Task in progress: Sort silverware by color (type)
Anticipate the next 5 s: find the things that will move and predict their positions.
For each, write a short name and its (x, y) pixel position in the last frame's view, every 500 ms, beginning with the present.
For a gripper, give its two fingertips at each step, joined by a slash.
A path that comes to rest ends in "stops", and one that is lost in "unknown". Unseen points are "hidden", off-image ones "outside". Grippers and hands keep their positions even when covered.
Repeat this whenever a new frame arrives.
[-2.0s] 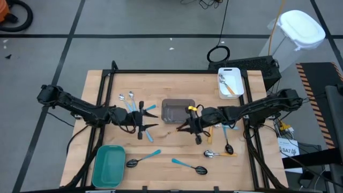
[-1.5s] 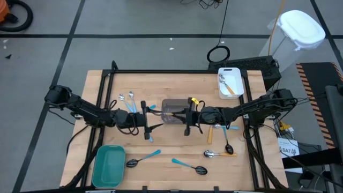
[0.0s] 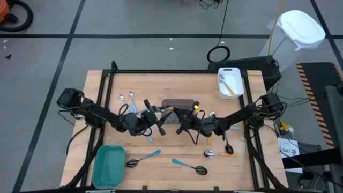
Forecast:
yellow-handled metal spoon: (165, 110) (166, 109) (167, 108) (168, 110) (170, 114) (173, 120) (174, 129) (176, 128) (177, 127) (179, 127) (187, 103)
robot's left gripper: (170, 106)/(173, 112) (168, 104)/(172, 110) (170, 103)/(171, 106) (171, 105)/(172, 107) (174, 113)/(175, 114) (176, 118)/(177, 119) (177, 127)/(177, 129) (177, 130)/(177, 132) (177, 129)/(177, 132) (176, 117)/(177, 125) (169, 113)/(170, 122)
robot's right gripper: (173, 107)/(173, 106) (174, 106)/(174, 106) (174, 105)/(175, 105) (174, 106)/(175, 104) (173, 114)/(176, 109) (177, 119)/(178, 114) (178, 133)/(177, 126) (179, 134)/(178, 129) (179, 133)/(178, 130) (180, 129)/(179, 126) (190, 105)/(190, 102)

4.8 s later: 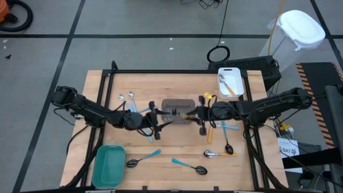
yellow-handled metal spoon: (183, 115) (192, 84) (206, 68) (215, 63) (222, 62) (225, 66) (226, 71) (227, 74) (227, 76) (227, 80) (227, 82)
robot's right gripper: (185, 117)/(185, 115) (196, 90)/(197, 88) (210, 77)/(212, 75) (220, 73)/(222, 72) (227, 74)/(229, 73) (229, 78)/(231, 77) (231, 82)/(233, 81) stops

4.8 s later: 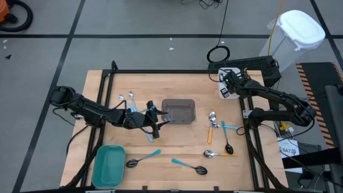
robot's left gripper: (168, 113)/(170, 121) (168, 113)/(170, 121) (163, 109)/(165, 117) (159, 110)/(161, 118) (152, 114)/(154, 121) (148, 124)/(148, 131) (148, 128)/(146, 135) (146, 125)/(143, 132) (145, 128)/(143, 131) stops
robot's right gripper: (231, 85)/(235, 83) (222, 87)/(226, 84) (210, 99)/(212, 95) (209, 101)/(210, 97) stops

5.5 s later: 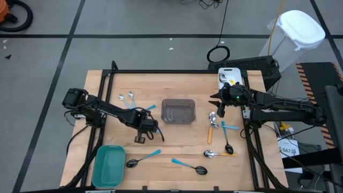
blue-handled metal spoon: (148, 128) (148, 134) (147, 138) (148, 136) (154, 133) (162, 128) (169, 122) (173, 117) (178, 113) (179, 109) (179, 110)
robot's left gripper: (147, 129)/(147, 129) (147, 133)/(147, 133) (145, 137)/(145, 137) (146, 134)/(146, 134) (152, 131)/(152, 131) (163, 126)/(163, 126) (167, 121)/(167, 121) (171, 116)/(171, 116) (176, 112)/(176, 112) stops

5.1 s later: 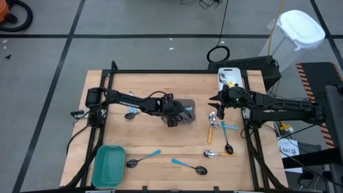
robot's left gripper: (178, 109)/(178, 109) (177, 110)/(177, 111) (178, 111)/(178, 113) (178, 112)/(178, 114) (178, 111)/(178, 114) (180, 108)/(181, 113) (172, 105)/(173, 111) (153, 96)/(153, 101) (133, 95)/(133, 100) (135, 96)/(134, 103) (130, 92)/(126, 99)

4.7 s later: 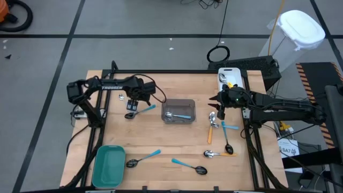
blue-handled metal spoon: (133, 102) (133, 102) (133, 102) (133, 102) (133, 102) (133, 102) (134, 103) (134, 102) (135, 102) (139, 104) (150, 107)
robot's left gripper: (135, 93)/(133, 101) (133, 93)/(128, 100) (138, 97)/(132, 102) (138, 98)/(132, 103) (136, 100)/(132, 103) (135, 101)/(134, 103) (134, 101)/(134, 102) (134, 99)/(134, 101) (135, 97)/(135, 98) (143, 99)/(143, 101) (157, 98)/(157, 100)

